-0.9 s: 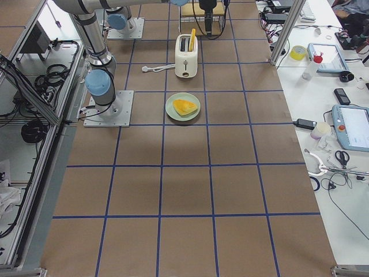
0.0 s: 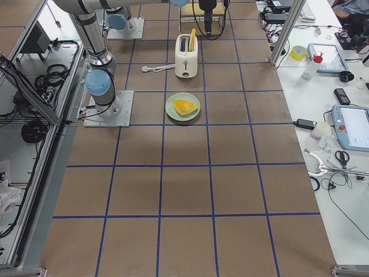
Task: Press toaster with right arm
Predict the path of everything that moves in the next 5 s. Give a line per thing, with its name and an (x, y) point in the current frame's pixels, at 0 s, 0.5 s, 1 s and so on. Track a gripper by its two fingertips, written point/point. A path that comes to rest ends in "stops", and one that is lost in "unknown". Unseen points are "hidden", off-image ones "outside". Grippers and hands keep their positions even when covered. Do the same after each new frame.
black robot gripper: (209, 37)/(209, 36) (205, 40)/(205, 39) (202, 44)/(202, 43) (198, 47)/(197, 47) (193, 51)/(192, 50) (191, 53)/(189, 53) (190, 53)/(189, 53) (189, 54)/(188, 54) stops

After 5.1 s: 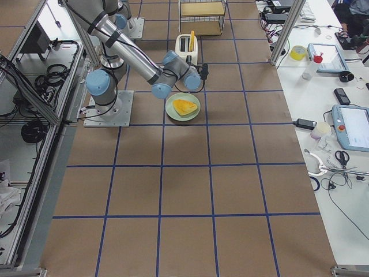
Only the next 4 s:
black robot gripper: (190, 57)/(188, 57) (189, 59)/(187, 59) (188, 61)/(187, 61) (189, 61)/(187, 61) (190, 59)/(189, 59) (193, 58)/(191, 58) (201, 63)/(200, 62) (204, 56)/(203, 55) (204, 44)/(204, 43)

